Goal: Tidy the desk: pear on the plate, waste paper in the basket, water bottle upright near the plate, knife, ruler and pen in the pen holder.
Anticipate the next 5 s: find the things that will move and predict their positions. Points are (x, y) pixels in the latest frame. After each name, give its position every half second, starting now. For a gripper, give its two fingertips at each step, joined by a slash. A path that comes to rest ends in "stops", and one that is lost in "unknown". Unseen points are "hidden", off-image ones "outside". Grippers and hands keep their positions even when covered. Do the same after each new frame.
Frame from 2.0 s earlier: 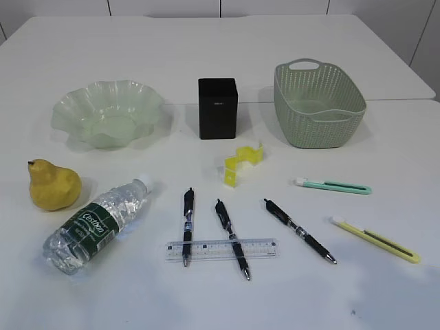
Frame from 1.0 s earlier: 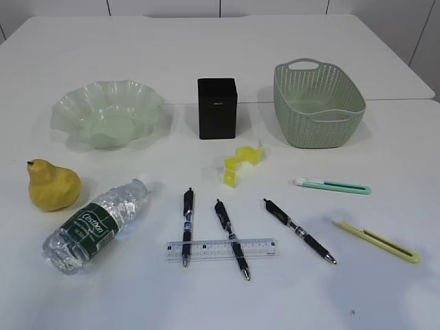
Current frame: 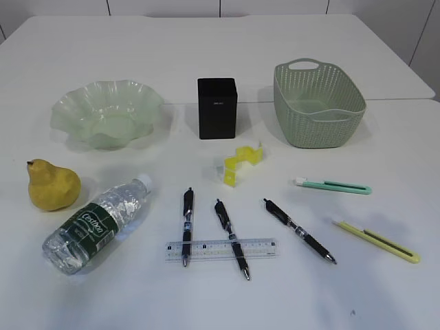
robot's left gripper: outside outside/(13, 125) outside/(29, 153) (4, 148)/(38, 152) (13, 161)/(47, 163) (21, 175)/(54, 177) (27, 167)/(59, 169) (31, 169)/(63, 170) (33, 180)/(64, 180) (30, 184)/(60, 185) (30, 184)/(58, 185)

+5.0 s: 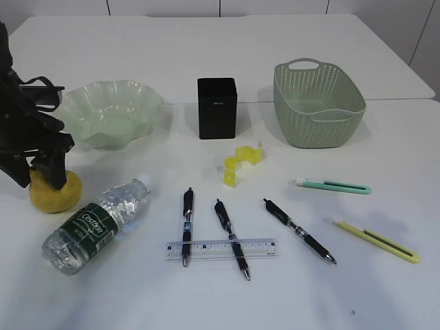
yellow pear: (55, 190) (55, 190) (55, 190) (53, 185) (51, 181) (58, 166) (67, 148) (72, 126) (73, 109) (74, 93) (76, 80)
robot's left gripper: (30, 184)/(58, 185) (31, 181)/(59, 182) (31, 181)/(57, 183) (31, 182)/(51, 184) (29, 178)/(48, 179) (40, 150)/(59, 150) (47, 138)/(66, 137) (49, 118)/(68, 117) (50, 97)/(68, 96) (50, 87)/(69, 86) (53, 73)/(71, 72)

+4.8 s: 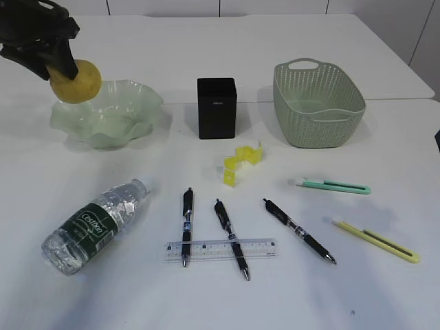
yellow pear: (74, 80) (79, 80) (85, 91) (86, 89) (87, 90) (91, 105) (93, 115) (94, 119) stops
robot's left gripper: (51, 74)/(70, 73) (57, 74)/(75, 73) (62, 86)/(80, 85) (59, 74)/(76, 72) (68, 83)/(85, 81) (74, 102)/(90, 99) (76, 109)/(92, 107) (76, 110)/(92, 108) (77, 115)/(93, 113) stops
robot's right gripper: outside outside outside outside (439, 131)/outside (439, 130)/outside (438, 126)/outside stops

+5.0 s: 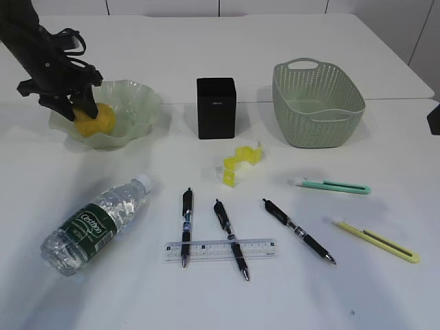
robot's left gripper: (77, 115)/(93, 113) (77, 116)/(93, 114) (80, 121)/(96, 119) (80, 121)/(97, 119) (82, 120)/(100, 116) (82, 119)/(102, 115) (77, 87)/(96, 84) (62, 69)/(82, 68) (51, 39)/(72, 38) (31, 8)/(53, 8) outside
robot's right gripper: (437, 125)/outside (437, 125)/outside (437, 125)/outside (436, 123)/outside (436, 123)/outside (436, 122)/outside (436, 122)/outside (435, 114)/outside (435, 112)/outside (436, 109)/outside (436, 108)/outside

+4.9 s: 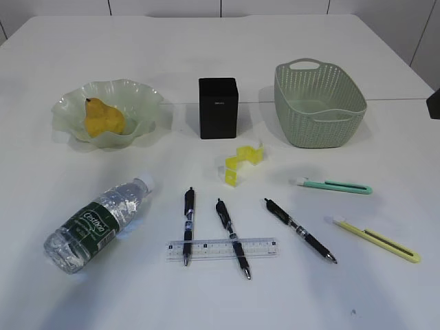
robot's right gripper: (436, 108)/outside (437, 108)/outside (437, 108)/outside (436, 108)/outside (436, 107)/outside (436, 107)/outside (436, 108)/outside (436, 113)/outside (428, 133)/outside (416, 161)/outside (390, 144)/(437, 136)

